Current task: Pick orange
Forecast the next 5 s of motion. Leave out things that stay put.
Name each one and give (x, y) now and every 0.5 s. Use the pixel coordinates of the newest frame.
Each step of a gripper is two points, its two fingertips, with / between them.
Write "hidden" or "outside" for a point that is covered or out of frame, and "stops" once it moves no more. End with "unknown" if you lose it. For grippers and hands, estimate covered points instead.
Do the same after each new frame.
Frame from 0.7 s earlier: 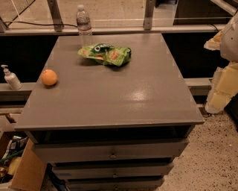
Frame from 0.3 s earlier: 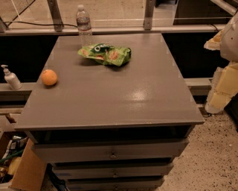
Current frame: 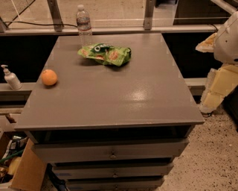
robot gripper: (204, 110)/(197, 48) (175, 111)/(167, 57) (156, 109)/(150, 58) (143, 105)/(139, 55) (129, 102)/(128, 51) (108, 97)/(109, 50) (93, 95)/(95, 53) (81, 93)/(84, 54) (71, 89)/(77, 53) (64, 88)/(70, 53) (56, 90)/(63, 56)

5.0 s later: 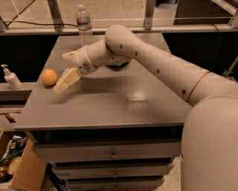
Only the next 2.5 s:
orange: (49, 77) (49, 77) (48, 77) (47, 78) (52, 74) (57, 70)
robot gripper: (56, 90)/(63, 56) (50, 91)/(56, 61) (46, 88)/(51, 66) (43, 85)/(47, 71) (48, 81)/(52, 67) (54, 78)/(57, 63)

